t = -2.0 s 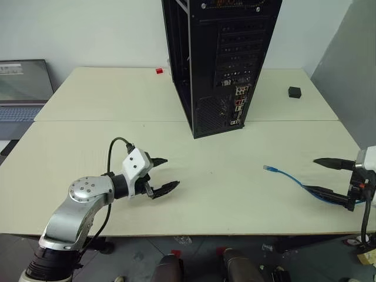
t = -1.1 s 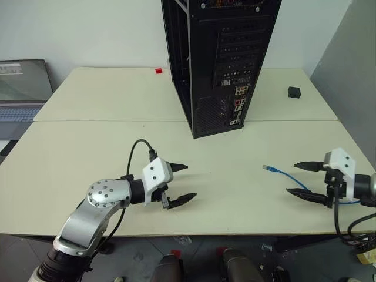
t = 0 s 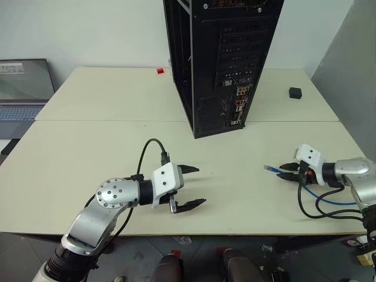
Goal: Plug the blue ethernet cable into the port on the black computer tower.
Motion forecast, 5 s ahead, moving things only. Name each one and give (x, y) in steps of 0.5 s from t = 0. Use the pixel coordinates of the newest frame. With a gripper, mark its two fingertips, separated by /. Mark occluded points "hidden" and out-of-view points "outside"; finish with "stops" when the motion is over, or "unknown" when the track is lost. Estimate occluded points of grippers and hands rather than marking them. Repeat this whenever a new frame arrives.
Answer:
blue ethernet cable: (327, 200) (318, 193) (292, 198) (281, 200) (281, 200) (281, 200) (281, 200) (281, 201) (280, 202) (280, 198) (278, 195)
left gripper: (200, 170)/(206, 200) (201, 164)/(207, 193) (206, 170)/(210, 198) (207, 173)/(210, 196) (207, 179)/(209, 185) (209, 177)/(210, 186) (208, 179)/(209, 185) (208, 180)/(209, 186) (210, 179)/(207, 186) (211, 169)/(206, 178) (209, 166)/(203, 175)
right gripper: (279, 167)/(276, 175) (265, 169)/(264, 173) (230, 176)/(230, 179) (217, 179)/(217, 182) (216, 179)/(216, 182) (216, 179)/(216, 182) (216, 179)/(216, 182) (219, 176)/(219, 183) (231, 159)/(229, 176) (220, 170)/(217, 186) (211, 169)/(208, 183)

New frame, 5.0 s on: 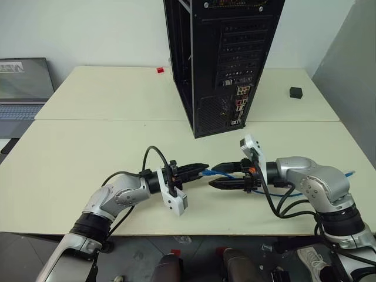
blue ethernet cable: (278, 195) (277, 198) (279, 201) (282, 196) (286, 186) (288, 179) (287, 177) (285, 176) stops
left gripper: (209, 166)/(203, 175) (209, 165)/(202, 174) (210, 162)/(206, 175) (206, 149)/(211, 164) (201, 133)/(216, 146) (197, 120)/(220, 132) stops
right gripper: (211, 169)/(208, 183) (210, 171)/(208, 176) (214, 171)/(212, 175) (224, 155)/(222, 159) (236, 129)/(236, 133) (245, 109)/(245, 112) (244, 108)/(244, 111) (243, 106)/(243, 110) (243, 105)/(243, 109) stops

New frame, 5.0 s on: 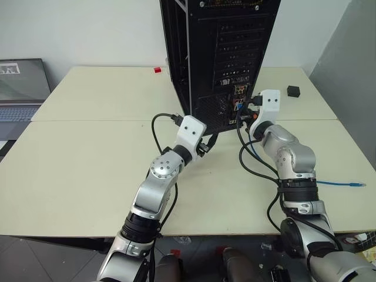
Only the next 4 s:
blue ethernet cable: (283, 175) (281, 175) (281, 175) (282, 175) (281, 175) (281, 174) (280, 173) (278, 172) (276, 170)

